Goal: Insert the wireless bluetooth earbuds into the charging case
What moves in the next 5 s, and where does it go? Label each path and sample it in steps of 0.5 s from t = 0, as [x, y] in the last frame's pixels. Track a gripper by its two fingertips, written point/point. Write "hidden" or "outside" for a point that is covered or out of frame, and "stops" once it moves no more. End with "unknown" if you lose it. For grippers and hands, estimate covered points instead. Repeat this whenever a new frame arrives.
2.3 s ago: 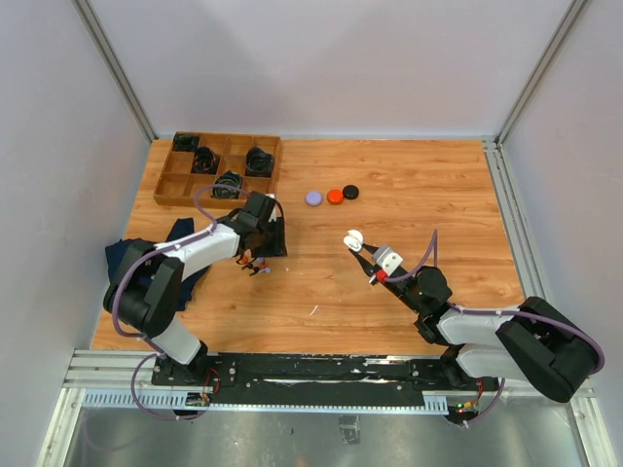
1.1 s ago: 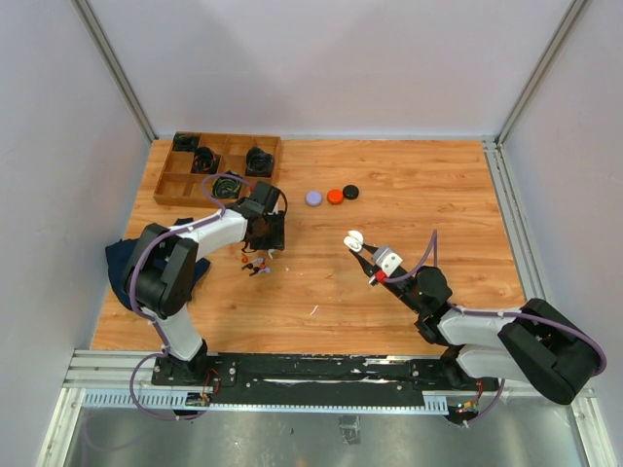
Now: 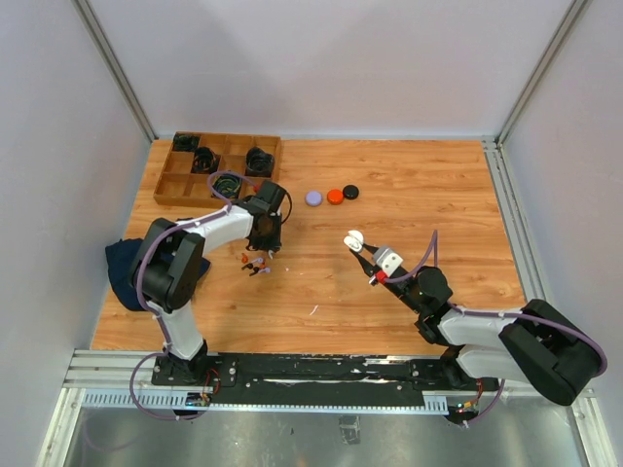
white charging case: [353, 239] [353, 239] [352, 238] [348, 237] [343, 235] [338, 233] stops
white earbud: [271, 254] hidden hidden hidden hidden [333, 233] stops
robot's left gripper: [268, 249]/[275, 249] [272, 251]/[277, 251] [283, 231]/[288, 232] [295, 213]/[300, 216] [317, 215]/[320, 220] [332, 229]/[334, 235] [333, 230]/[336, 236] [331, 233]/[333, 239] [327, 226]/[334, 240] [324, 223]/[334, 239] [320, 223]/[333, 243]
robot's right gripper: [351, 247]/[356, 242] [351, 246]/[357, 240] [350, 247]/[355, 241] [343, 242]/[348, 235] [335, 240]/[340, 234] stops

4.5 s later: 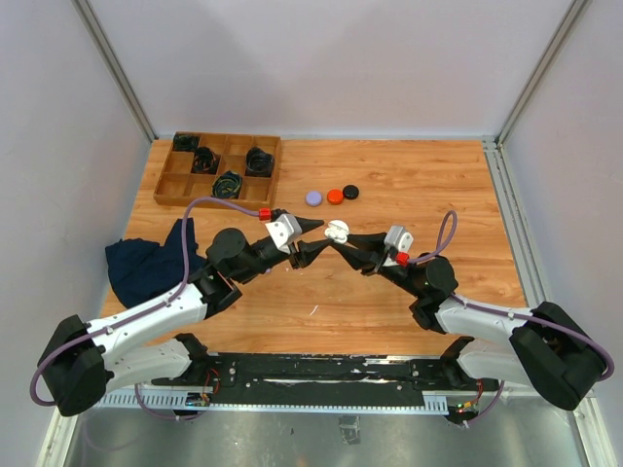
white charging case: [337, 232] [338, 232] [339, 231] [339, 231] [339, 231] [335, 234] [327, 236] [320, 239] [321, 245] [345, 252] [370, 260]
robot's left gripper: [324, 222]/[334, 239] [319, 223]/[333, 243] [316, 224]/[333, 247] [319, 218]/[338, 239] [305, 211]/[327, 229] [292, 210]/[314, 227] [305, 220]/[320, 234] [315, 233]/[324, 245] [318, 234]/[323, 247] [287, 211]/[308, 222] [232, 209]/[266, 215]
robot's right gripper: [331, 242]/[335, 235] [332, 242]/[336, 235] [333, 240]/[337, 233] [333, 240]/[337, 233] [334, 240]/[338, 233] [331, 246]/[335, 239] [318, 249]/[321, 241] [313, 250]/[315, 243] [314, 251]/[315, 244] [330, 247]/[333, 241] [369, 259]/[373, 256]

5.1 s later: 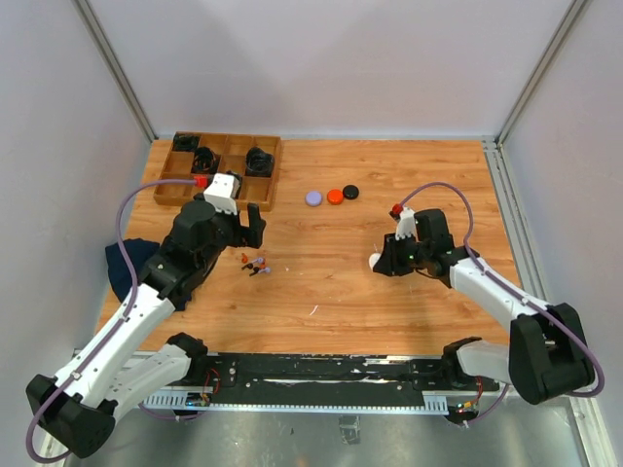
white charging case: [377, 262] [386, 272] [390, 274] [391, 274] [391, 274] [391, 274] [391, 274] [391, 274] [391, 274] hidden hidden
robot's left gripper: [229, 213]/[264, 220] [217, 214]/[252, 218] [216, 214]/[251, 218] [215, 214]/[250, 218] [211, 214]/[246, 217] [210, 215]/[245, 217] [212, 215]/[247, 217] stops
robot's right gripper: [375, 268]/[381, 267] [384, 278]/[390, 278] [390, 271]/[406, 271] [366, 228]/[386, 220] [348, 207]/[366, 196] [344, 199]/[358, 188] [349, 211]/[361, 203] [349, 265]/[362, 257] [341, 286]/[358, 275] [334, 302]/[350, 289] [335, 297]/[349, 281]

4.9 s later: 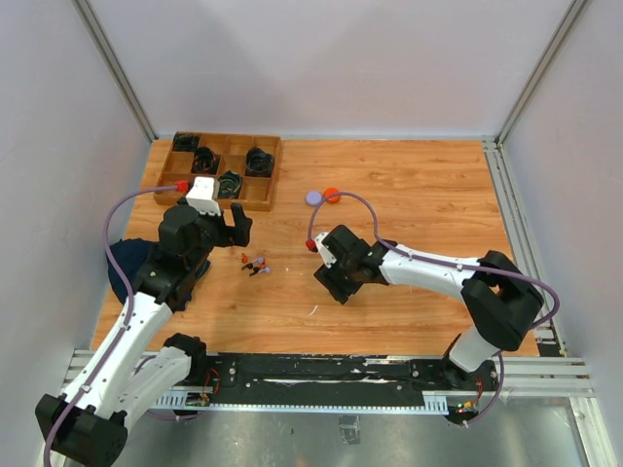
robot's left gripper: [216, 215]/[250, 218] [231, 220]/[262, 224] [259, 246]/[282, 246] [291, 255]/[308, 258] [306, 252]/[318, 257] [314, 250]/[320, 252] [315, 249]/[318, 251] [315, 247]/[318, 251] [323, 242]/[324, 249] [327, 248]/[327, 255] [327, 248]/[327, 256]
robot's right gripper: [336, 297]/[350, 281] [334, 297]/[345, 283] [333, 286]/[344, 272] [326, 263]/[337, 246] [319, 261]/[328, 243] [315, 260]/[325, 242] [315, 262]/[324, 241] [330, 263]/[341, 236] [334, 265]/[337, 242] [332, 260]/[333, 243] [332, 261]/[332, 249]

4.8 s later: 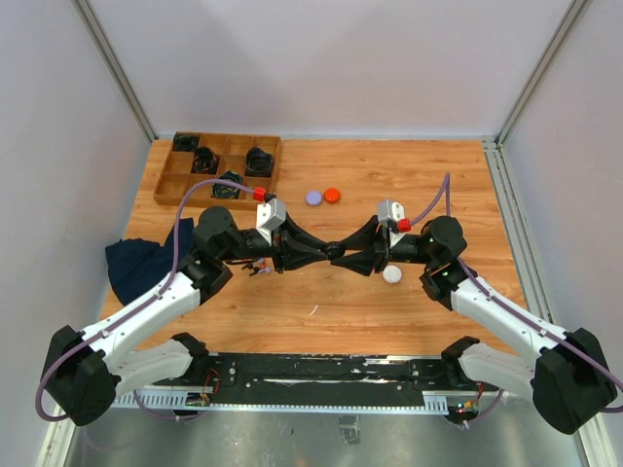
black charging case: [334, 250] [334, 250] [333, 249] [332, 249] [331, 247] [330, 245] [329, 242] [328, 243] [329, 253] [331, 266] [329, 268]
robot's left gripper: [327, 248]/[327, 256] [327, 248]/[327, 255] [326, 246]/[327, 254] [325, 246]/[326, 254] [325, 243]/[326, 253] [320, 227]/[326, 248] [312, 217]/[323, 235] [305, 211]/[320, 230] [276, 222]/[299, 229] [252, 251]/[278, 247] [247, 260]/[261, 256]
robot's right gripper: [332, 260]/[332, 247] [331, 259]/[331, 248] [331, 260]/[330, 244] [331, 258]/[330, 245] [330, 256]/[329, 247] [330, 255]/[329, 246] [330, 253]/[329, 244] [330, 253]/[330, 244] [333, 265]/[334, 256] [332, 277]/[332, 268] [330, 278]/[331, 269]

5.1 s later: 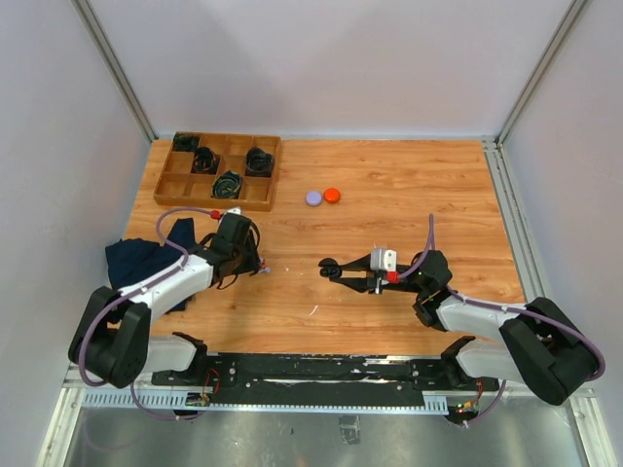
black charging case: [329, 268] [329, 268] [329, 267] [329, 267] [329, 267] [329, 266] [329, 266] [333, 255] [336, 246] [338, 242] [339, 238]
robot's left gripper: [248, 264]/[259, 261] [251, 268]/[261, 266] [253, 273]/[263, 271] [254, 270]/[262, 269] [255, 271]/[263, 271] [257, 271]/[262, 272] [256, 269]/[261, 269] [275, 235]/[280, 234] [302, 225]/[306, 226] [316, 225]/[319, 226] [329, 227]/[332, 229]
robot's right gripper: [330, 278]/[331, 269] [330, 277]/[331, 268] [330, 276]/[331, 267] [330, 276]/[331, 267] [330, 276]/[331, 267] [330, 276]/[331, 267] [330, 276]/[331, 267] [332, 266]/[334, 257] [334, 254]/[337, 245] [335, 248]/[339, 240] [335, 248]/[339, 240]

